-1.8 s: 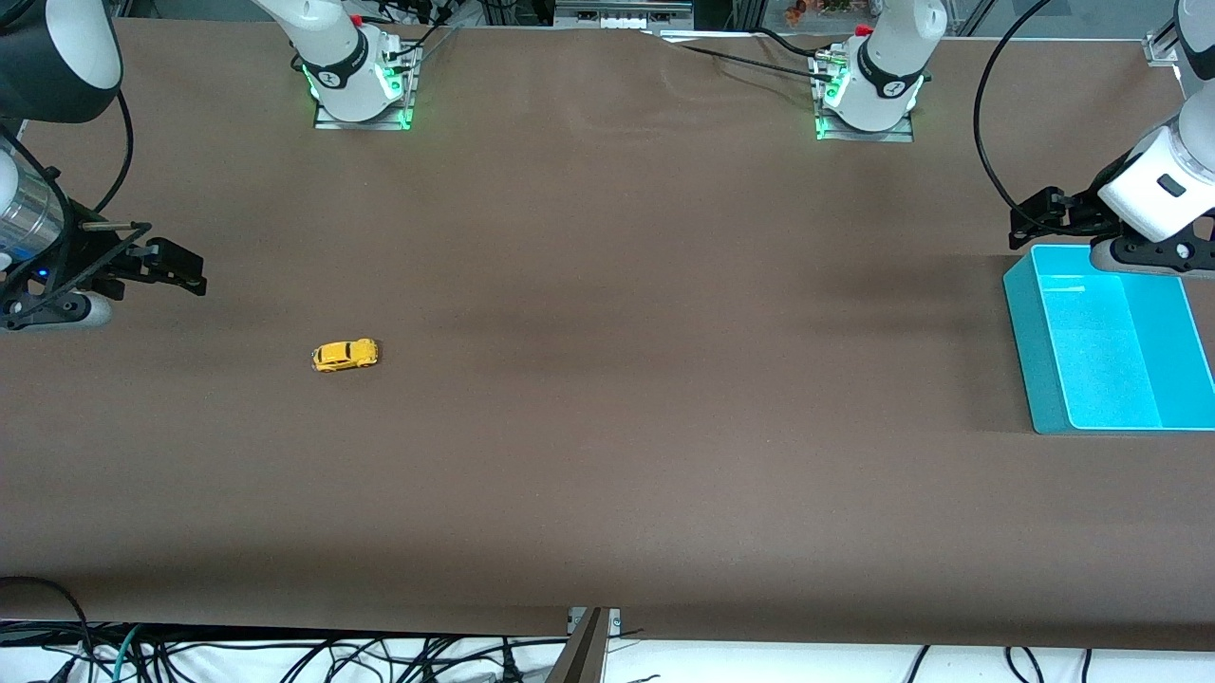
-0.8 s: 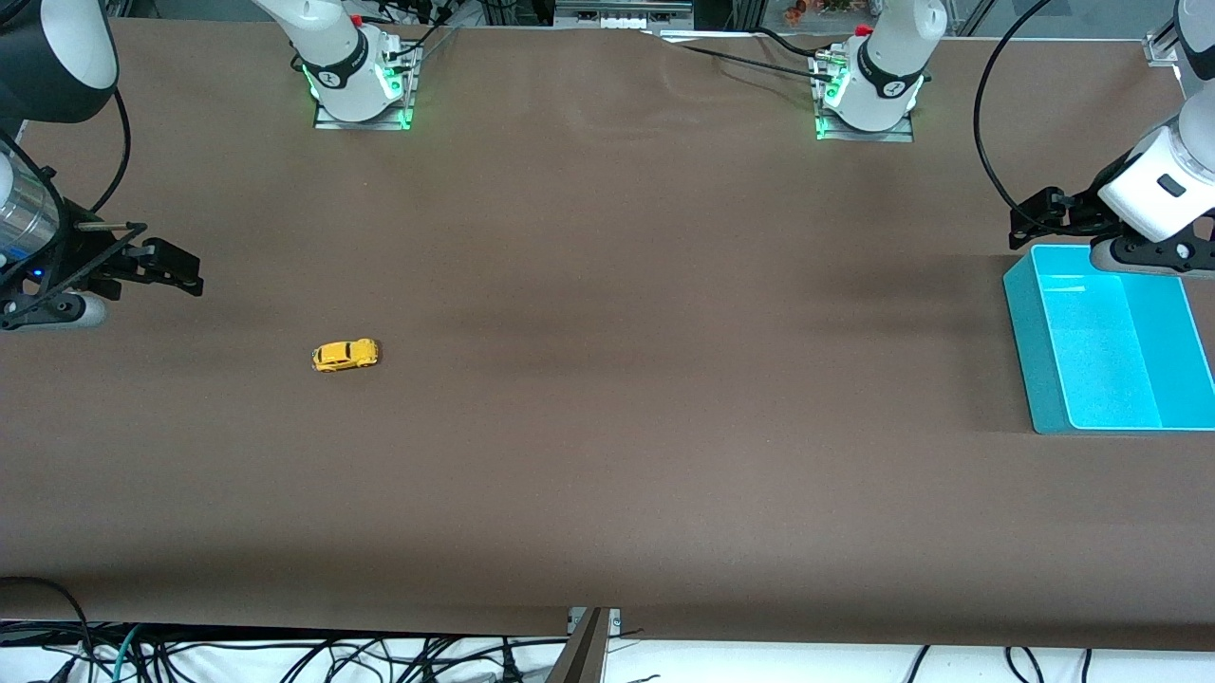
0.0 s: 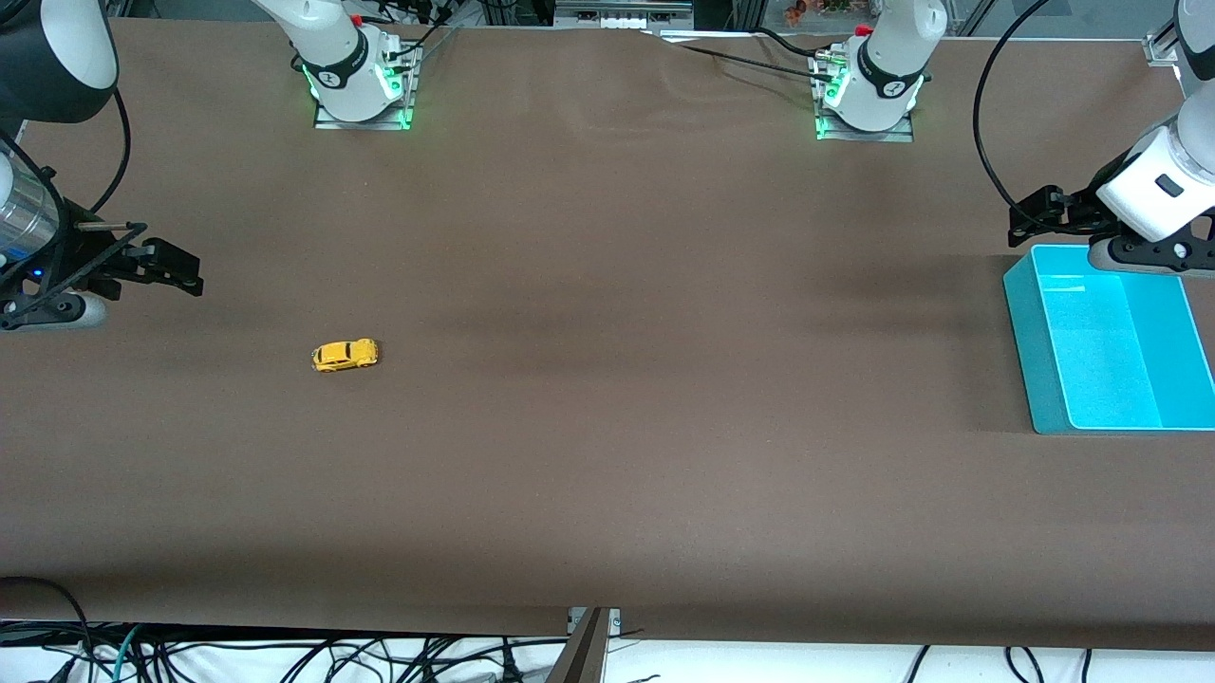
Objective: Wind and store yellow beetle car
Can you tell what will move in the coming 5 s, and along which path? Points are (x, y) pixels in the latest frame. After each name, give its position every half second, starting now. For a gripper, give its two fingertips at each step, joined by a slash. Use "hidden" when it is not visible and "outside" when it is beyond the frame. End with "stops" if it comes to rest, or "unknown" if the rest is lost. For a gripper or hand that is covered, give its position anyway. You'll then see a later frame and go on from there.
yellow beetle toy car: (346, 355) (346, 355) (346, 355) (346, 355) (346, 355) (346, 355) (346, 355) (346, 354) (340, 352) (304, 352) (327, 351)
robot's right gripper: (121, 292)/(196, 288) (126, 293)/(201, 288) (177, 292)/(249, 282) (224, 289)/(285, 256) (278, 338)/(304, 284) (322, 369)/(328, 316) (330, 371)/(331, 322) (340, 367)/(339, 324) (338, 357)/(338, 338) (308, 358)/(309, 339) (218, 361)/(220, 342)

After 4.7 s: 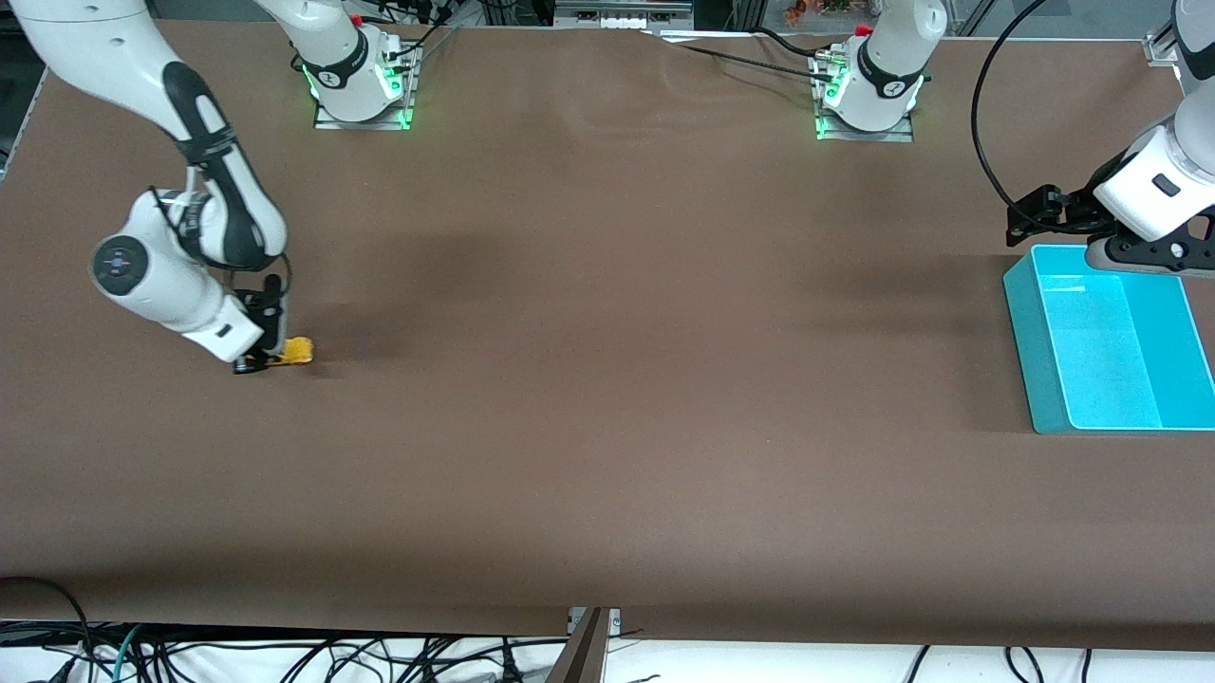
yellow beetle toy car: (281, 353) (355, 350) (429, 347) (503, 344) (792, 332) (975, 321) stops
robot's left gripper: (1012, 239)/(1085, 245) (1012, 239)/(1085, 245) (1013, 239)/(1086, 245) (1013, 239)/(1086, 245) (1013, 239)/(1086, 245) (1013, 239)/(1086, 245) (1014, 241)/(1085, 256) (1041, 253)/(1088, 298) (1022, 294)/(1040, 346) (982, 298)/(992, 346) (969, 298)/(978, 343)
robot's right gripper: (275, 359)/(276, 340) (209, 362)/(212, 343) (214, 386)/(219, 345) (197, 398)/(211, 347) (213, 394)/(249, 346) (218, 358)/(275, 333) (159, 321)/(228, 306) (63, 292)/(144, 281) (33, 264)/(115, 261) (48, 262)/(127, 261) (51, 263)/(129, 262)

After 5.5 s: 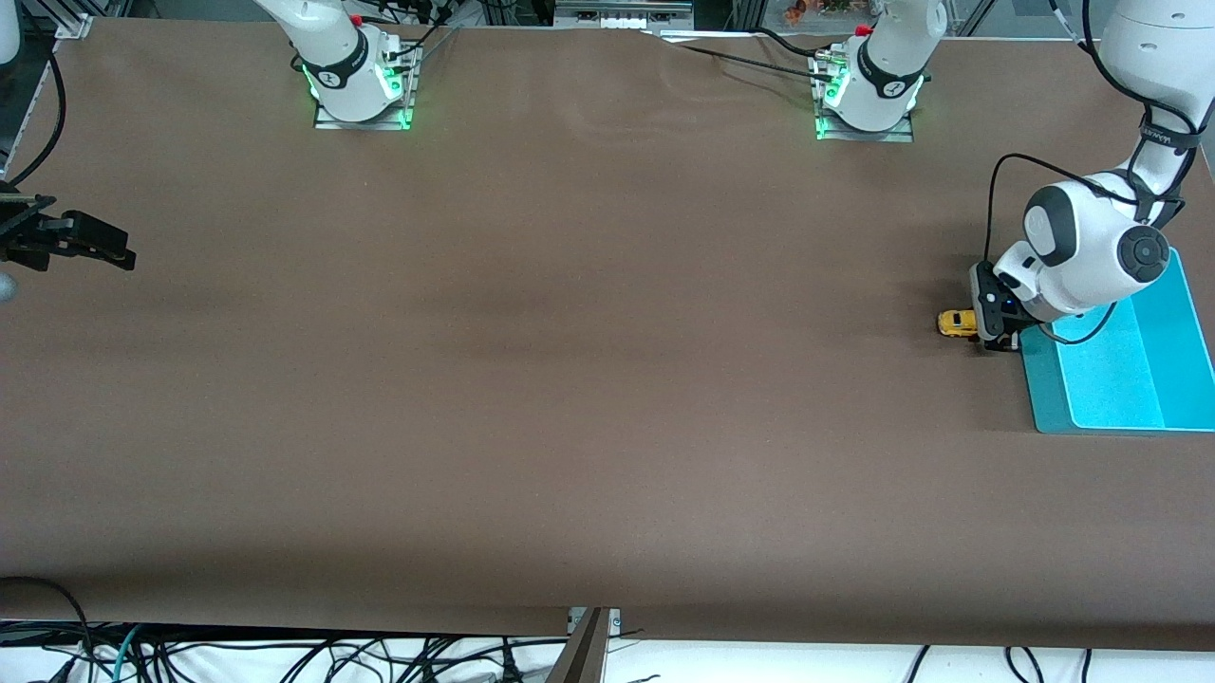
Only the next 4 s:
yellow beetle toy car: (970, 323) (1016, 308) (1099, 277) (1092, 303) (1086, 324) stops
robot's left gripper: (971, 314)/(975, 338) (1017, 300)/(1019, 327) (1108, 264)/(1108, 293) (1106, 304)/(1107, 329) (1111, 304)/(1112, 346) (1156, 248)/(1171, 307) (1102, 258)/(1150, 304) (999, 264)/(1070, 279) (1006, 254)/(1078, 258)

